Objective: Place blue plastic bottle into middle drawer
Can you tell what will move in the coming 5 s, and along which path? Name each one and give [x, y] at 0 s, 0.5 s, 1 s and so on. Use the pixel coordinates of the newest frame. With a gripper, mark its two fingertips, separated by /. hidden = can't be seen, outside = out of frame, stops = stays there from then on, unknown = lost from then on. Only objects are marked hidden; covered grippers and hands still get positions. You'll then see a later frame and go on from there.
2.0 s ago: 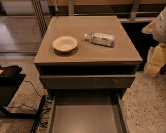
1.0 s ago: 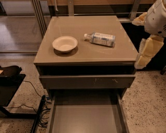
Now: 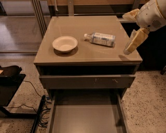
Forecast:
robot gripper with yellow fingers: [123, 16]/[126, 53] [123, 15]/[126, 52] [120, 17]/[121, 50] [116, 19]/[115, 49] [112, 21]/[109, 47] [109, 24]/[105, 48] [105, 27]/[101, 48] [104, 30]/[100, 48] [101, 35]/[99, 46] [100, 36]/[99, 44] [100, 36]/[99, 44]

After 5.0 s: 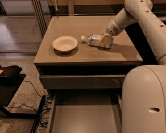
clear plastic bottle with blue label: [99, 41] [103, 42] [108, 43] [113, 49] [115, 60] [113, 75] [112, 78] [108, 86] [104, 96] [101, 104] [99, 107]
robot gripper with yellow fingers: [100, 36]/[99, 44] [106, 36]/[103, 46] [111, 36]/[108, 48] [115, 41]/[113, 55] [117, 52]/[115, 68] [114, 67]/[113, 83] [113, 70]/[113, 86] [109, 79]/[108, 93] [106, 90]/[104, 103] [103, 99]/[101, 111] [101, 103]/[98, 114]

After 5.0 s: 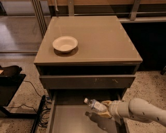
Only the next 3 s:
clear plastic bottle with blue label: [99, 107] [97, 108] [96, 109] [95, 111] stops
robot gripper with yellow fingers: [101, 103]/[98, 114] [99, 103]/[96, 115] [98, 105]/[95, 116] [98, 106]/[94, 117] stops

